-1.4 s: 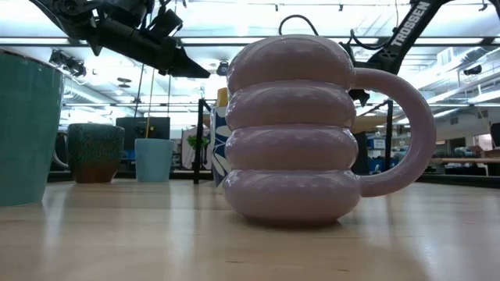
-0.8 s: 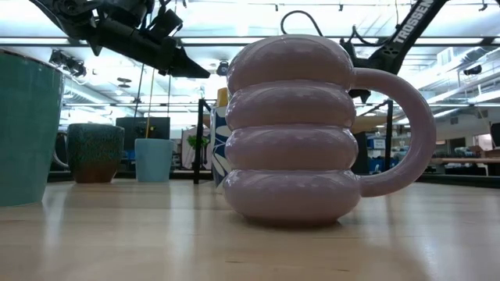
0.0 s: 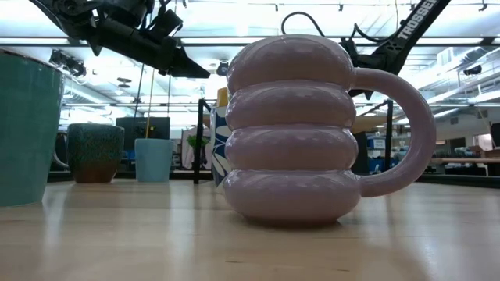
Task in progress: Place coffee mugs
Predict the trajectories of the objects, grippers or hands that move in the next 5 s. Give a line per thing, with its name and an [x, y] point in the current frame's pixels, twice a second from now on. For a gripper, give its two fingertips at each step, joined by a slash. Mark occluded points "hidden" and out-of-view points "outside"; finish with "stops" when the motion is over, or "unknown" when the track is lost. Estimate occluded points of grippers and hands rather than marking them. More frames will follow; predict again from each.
robot's right gripper: [276, 112]/[286, 114] [276, 113]/[289, 115] [280, 119]/[294, 120] [288, 113]/[304, 114] [287, 105]/[303, 106] [287, 109]/[303, 110] [273, 96]/[283, 102] [264, 75]/[269, 85] [259, 80]/[264, 91] [254, 92]/[260, 101] [249, 90]/[258, 99]

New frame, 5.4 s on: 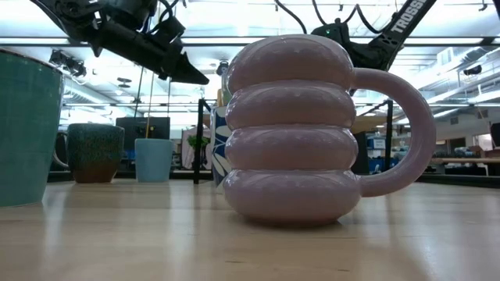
green striped mug: [241, 92] [241, 92] [241, 92] [241, 92] [240, 92] [239, 92] [239, 92] [239, 92] [238, 92] [232, 92] [228, 92]
robot's right gripper: [247, 88]/[257, 98] [249, 98]/[260, 106] [247, 95]/[260, 104] [246, 92]/[261, 104] [251, 104]/[266, 112] [245, 95]/[261, 105] [244, 91]/[260, 102] [249, 95]/[256, 102] [249, 84]/[256, 93] [240, 89]/[247, 99] [240, 94]/[249, 103]

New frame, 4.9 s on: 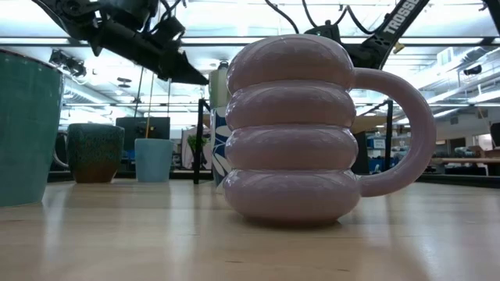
robot's left gripper: [208, 82]/[209, 81] [199, 87]/[201, 87] [201, 84]/[204, 84] [201, 89]/[203, 89] [191, 85]/[192, 83] [176, 79]/[175, 73] [164, 69]/[162, 60] [160, 66]/[158, 57] [167, 62]/[166, 53] stops
robot's right gripper: [239, 91]/[247, 101] [239, 93]/[253, 100] [237, 81]/[257, 87] [230, 85]/[252, 90] [242, 77]/[261, 80] [252, 60]/[258, 75] [258, 42]/[259, 61] [293, 85]/[264, 80] [291, 101]/[262, 93] [282, 111]/[257, 102] [276, 124]/[258, 117]

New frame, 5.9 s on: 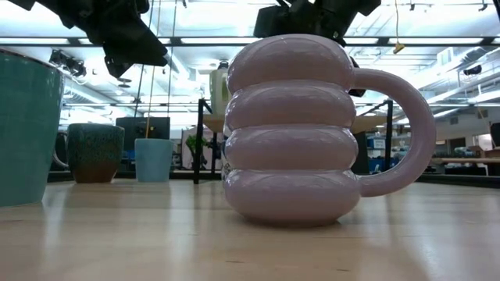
robot's right gripper: [269, 123]/[267, 122] [280, 99]/[278, 99] [279, 68]/[277, 68] [278, 56]/[277, 56] [282, 66]/[281, 66] [277, 69]/[276, 69] [279, 72]/[275, 72] [277, 73]/[273, 72] [278, 70]/[274, 69] [281, 71]/[276, 70] [287, 59]/[282, 58]

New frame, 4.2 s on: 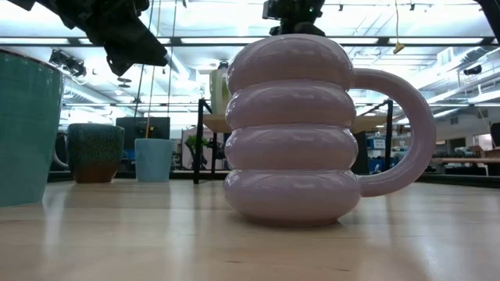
pink bubble mug: [314, 130] [314, 130] [314, 130] [314, 130] [314, 130] [314, 130] [313, 130] [311, 130] [303, 131] [277, 133] [273, 133]
robot's left gripper: [166, 62]/[165, 54] [166, 62]/[165, 54] [166, 62]/[165, 54] [169, 58]/[166, 53] [173, 57]/[170, 55] [167, 51]/[161, 48] [165, 52]/[159, 48] [164, 54]/[158, 50] stops
robot's right gripper: [279, 70]/[275, 69] [283, 68]/[277, 67] [288, 47]/[283, 47] [286, 23]/[283, 28] [257, 2]/[264, 19] [274, 0]/[283, 28] outside/[379, 14] [424, 32]/[407, 71] [418, 156]/[405, 155] [344, 170]/[344, 161] [345, 139]/[343, 131]

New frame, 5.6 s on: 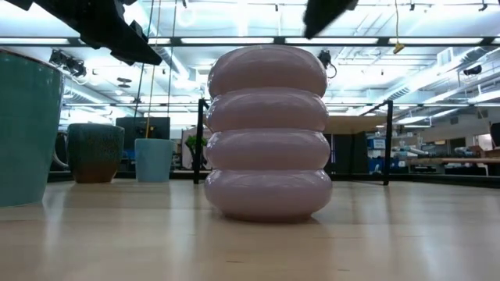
pink bubble mug: [268, 133] [268, 133] [268, 133] [296, 138] [321, 136] [314, 115] [321, 134] [317, 150] [321, 152] stops
robot's right gripper: [312, 27]/[312, 41] outside [249, 5]/[252, 36] [277, 84]/[274, 98] [340, 128]/[335, 128] [340, 91]/[334, 92] [353, 122]/[346, 124] [344, 140]/[338, 140] [347, 139]/[338, 140] [349, 137]/[327, 138] [338, 140]/[322, 141]

